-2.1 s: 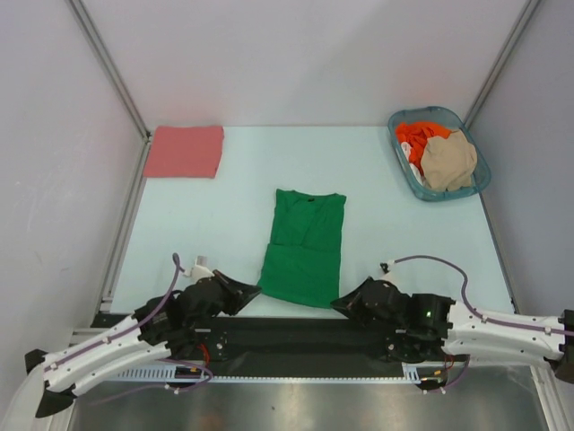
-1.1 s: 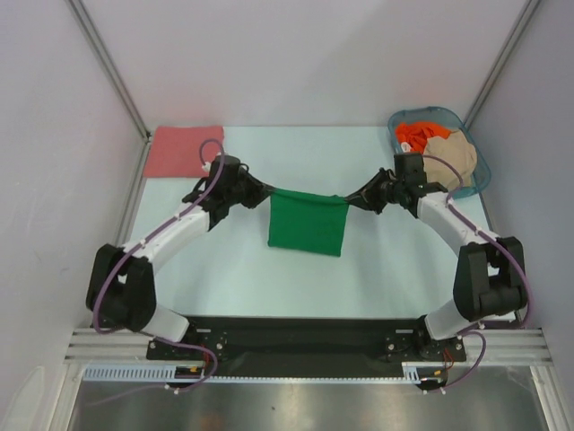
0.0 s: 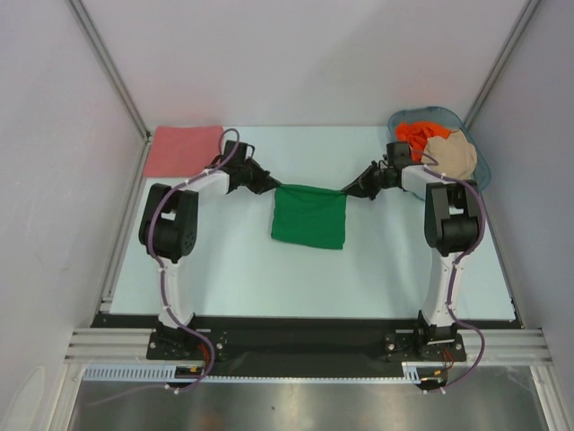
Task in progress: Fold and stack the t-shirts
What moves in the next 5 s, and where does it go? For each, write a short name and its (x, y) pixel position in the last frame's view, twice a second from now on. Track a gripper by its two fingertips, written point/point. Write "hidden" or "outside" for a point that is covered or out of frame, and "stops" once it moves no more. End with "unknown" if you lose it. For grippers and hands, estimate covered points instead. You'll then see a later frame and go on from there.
robot's left gripper: (279, 184)/(279, 184) (256, 167)/(264, 162) (298, 215)/(300, 214) (274, 236)/(276, 235) (286, 190)/(289, 188) (290, 198)/(293, 196) (289, 207)/(294, 206) (280, 237)/(284, 234) (230, 219)/(240, 212) (206, 229)/(215, 214) (219, 226)/(231, 205)
robot's right gripper: (343, 191)/(344, 192) (359, 166)/(370, 175) (318, 195)/(320, 197) (332, 189)/(333, 191) (300, 213)/(301, 214) (310, 241)/(311, 242) (334, 201)/(335, 202) (338, 184)/(342, 188) (303, 227)/(320, 213) (299, 249)/(300, 234) (293, 234)/(293, 234)

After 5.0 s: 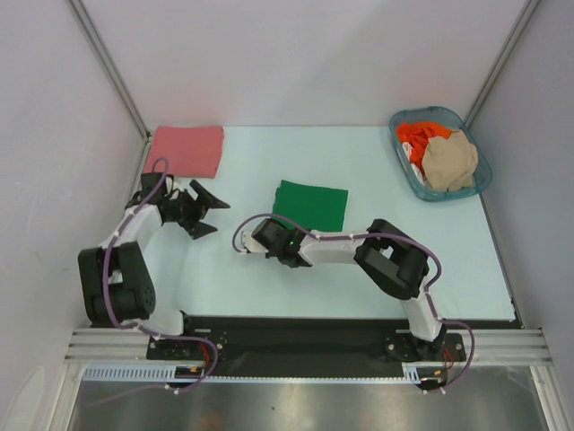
green t-shirt: (309, 214) (313, 211) (313, 212) (312, 213) (308, 212) (258, 182) (208, 152) (199, 138) (204, 131) (203, 132) (195, 137)
robot's left gripper: (217, 228)/(229, 207) (264, 211)/(275, 191) (283, 209)/(294, 189) (287, 197)/(293, 188) (284, 190)/(284, 190) (241, 169)/(241, 169) (195, 118)/(195, 118) (192, 105)/(192, 105) (197, 100)/(197, 100) (197, 104)/(197, 104) (183, 109)/(183, 109)
robot's right gripper: (293, 235)/(293, 235) (306, 215)/(306, 215) (312, 214)/(312, 214) (310, 212)/(310, 212) (307, 226)/(325, 201) (341, 239)/(365, 218) (336, 243)/(358, 222) (332, 241)/(354, 220) (331, 240)/(353, 220) (330, 241)/(352, 221) (326, 241)/(348, 222)

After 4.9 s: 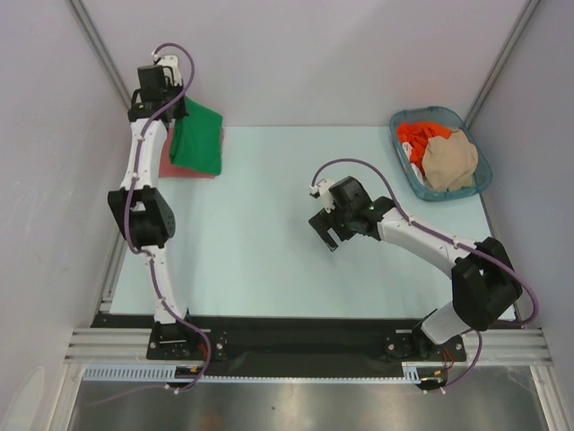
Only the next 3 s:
green t-shirt: (196, 136) (192, 144) (190, 146) (189, 147) (187, 148) stops
robot's left gripper: (184, 108)/(184, 108) (181, 118)/(181, 118) (175, 118)/(175, 118) (165, 119)/(165, 119) (149, 121)/(164, 119) (156, 114)/(186, 108) (241, 240)/(254, 234)
robot's right gripper: (327, 242)/(349, 222) (320, 241)/(342, 222) (314, 238)/(335, 219) (313, 239)/(333, 221) (310, 241)/(331, 224) (313, 239)/(338, 237) (357, 248)/(361, 266)

